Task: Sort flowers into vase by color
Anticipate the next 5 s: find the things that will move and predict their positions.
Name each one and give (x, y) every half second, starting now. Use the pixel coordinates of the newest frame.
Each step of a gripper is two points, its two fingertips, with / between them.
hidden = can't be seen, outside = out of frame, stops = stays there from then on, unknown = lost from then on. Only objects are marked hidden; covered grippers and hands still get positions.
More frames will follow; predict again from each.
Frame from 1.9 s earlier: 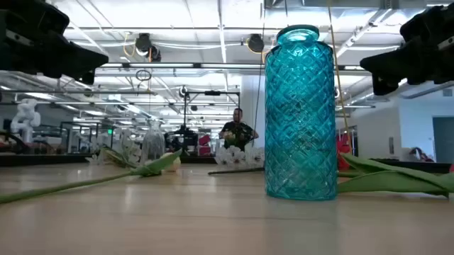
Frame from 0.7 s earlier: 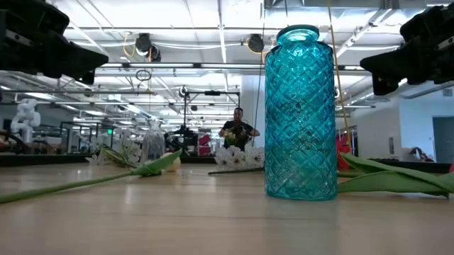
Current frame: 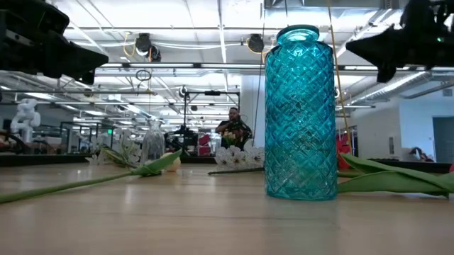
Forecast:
pink tulip: (452, 169) (452, 169) (452, 169) (452, 169) (446, 169) (441, 169) (394, 79) (325, 19) (291, 6) (283, 6) (291, 6)
robot's right gripper: (344, 46)/(344, 46) (320, 19)/(320, 19) (359, 59)/(359, 59) (406, 107)/(419, 106) outside outside (379, 90)/(379, 90) outside outside outside outside

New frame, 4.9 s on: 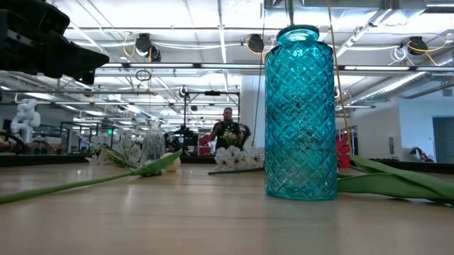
pink tulip: (290, 6) (294, 7) (292, 8) (294, 35) (294, 44) (294, 53) stops
robot's left gripper: (106, 60)/(105, 59) (106, 60)/(105, 59) (106, 60)/(105, 59) (108, 42)/(107, 41) (122, 36)/(122, 36) (125, 93)/(125, 93) (128, 124)/(131, 123) (130, 133)/(135, 131) (157, 131)/(169, 121) (125, 135)/(141, 131) (112, 165)/(129, 165)
robot's right gripper: outside outside outside outside outside (381, 64)/(382, 65) (363, 74)/(363, 74) (360, 79)/(360, 79) (359, 82)/(359, 82) stops

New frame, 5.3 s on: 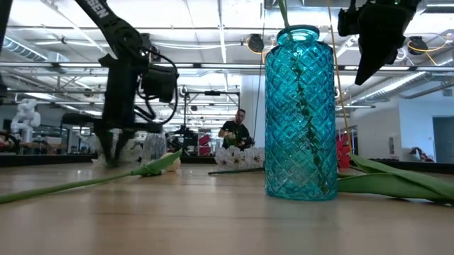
white flower bunch: (116, 152) (111, 103) (163, 18) (174, 30) (172, 40) (169, 56) (164, 73) (164, 87) (162, 93) (161, 95) (161, 97)
robot's left gripper: (100, 165)/(102, 166) (113, 107)/(114, 107) (165, 32)/(165, 32) (181, 52)/(182, 52) (175, 52)/(175, 51) (170, 68)/(171, 68) (165, 82)/(167, 81) (160, 94)/(167, 89) (147, 94)/(153, 87) (134, 82)/(139, 72) (131, 81)/(137, 70)
robot's right gripper: (357, 85)/(357, 85) (351, 83)/(351, 83) (343, 81)/(343, 81) (337, 92)/(337, 92) (338, 100)/(338, 100) (337, 99)/(337, 99) (336, 99)/(336, 99) (332, 97)/(332, 97) (324, 102)/(324, 102) (330, 121)/(335, 122) (332, 161)/(345, 160)

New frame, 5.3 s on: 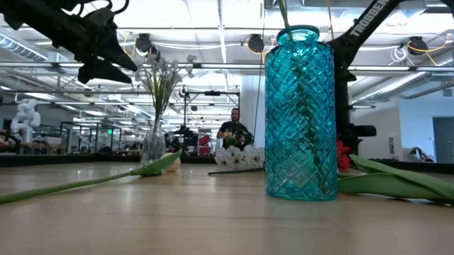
blue glass vase: (300, 115) (300, 115) (300, 115) (300, 115) (300, 115) (296, 116) (295, 115) (307, 108) (292, 149) (262, 158) (268, 159)
pink tulip: (294, 57) (294, 57) (294, 57) (294, 57) (294, 57) (290, 58) (290, 58) (302, 51) (146, 174) (109, 201) (116, 203)
white tulip: (387, 180) (387, 180) (387, 180) (387, 180) (387, 180) (387, 180) (386, 180) (386, 181) (381, 175) (378, 174) (377, 174)
red flower bunch: (328, 156) (337, 109) (326, 31) (333, 8) (328, 3) (305, 3) (297, 4) (295, 4) (290, 6) (290, 6) (324, 45)
robot's left gripper: (131, 81)/(137, 69) (132, 83)/(136, 76) (143, 66)/(145, 55) (150, 36)/(150, 18) (155, 34)/(155, 15) (156, 31)/(157, 11) (156, 30)/(157, 10) (157, 30)/(157, 10) (157, 29)/(157, 9) (157, 30)/(157, 10) (156, 32)/(157, 13)
robot's right gripper: (340, 177)/(348, 176) (348, 128)/(348, 129) (329, 54)/(329, 55) outside outside outside outside outside outside outside (316, 47)/(316, 48)

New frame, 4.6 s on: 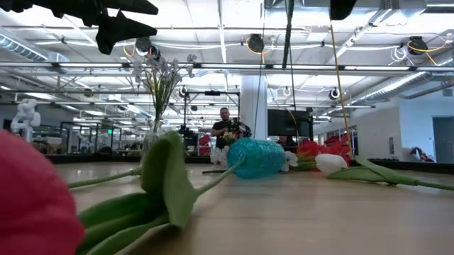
blue glass vase: (256, 158) (271, 159) (281, 159) (276, 158) (270, 158) (271, 158) (271, 158) (271, 158) (269, 132) (267, 99) (266, 73)
pink tulip: (110, 200) (117, 203) (123, 206) (121, 205) (117, 203) (117, 203) (117, 203) (117, 203) (116, 204) stops
red flower bunch: (290, 6) (332, 55) (378, 124) (394, 149) (401, 160) stops
robot's left gripper: (157, 30)/(157, 10) (155, 36)/(157, 18) (156, 44)/(160, 30) (157, 43)/(161, 33) (155, 44)/(160, 36) (155, 45)/(160, 36) (155, 45)/(160, 37) (152, 52)/(158, 45) stops
robot's right gripper: outside (333, 71)/(333, 72) (417, 144)/(419, 145) (431, 151)/(453, 156) (332, 62)/(343, 76) (253, 31)/(252, 36) (280, 106)/(265, 105) (290, 134)/(254, 129) (292, 178)/(255, 172) (290, 128)/(267, 122) (243, 68)/(246, 74)

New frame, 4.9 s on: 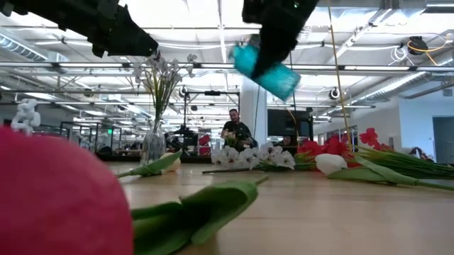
blue glass vase: (265, 72) (272, 74) (275, 118) (271, 121) (267, 124) (268, 131) stops
robot's right gripper: (253, 75)/(254, 79) (252, 67)/(262, 81) (252, 116)/(263, 123) (243, 119)/(253, 125) (243, 119)/(253, 125) (243, 120)/(253, 124) (242, 97)/(253, 103) (259, 16)/(267, 36) (274, 35)/(289, 49) (337, 80)/(361, 89) (377, 133)/(397, 138)

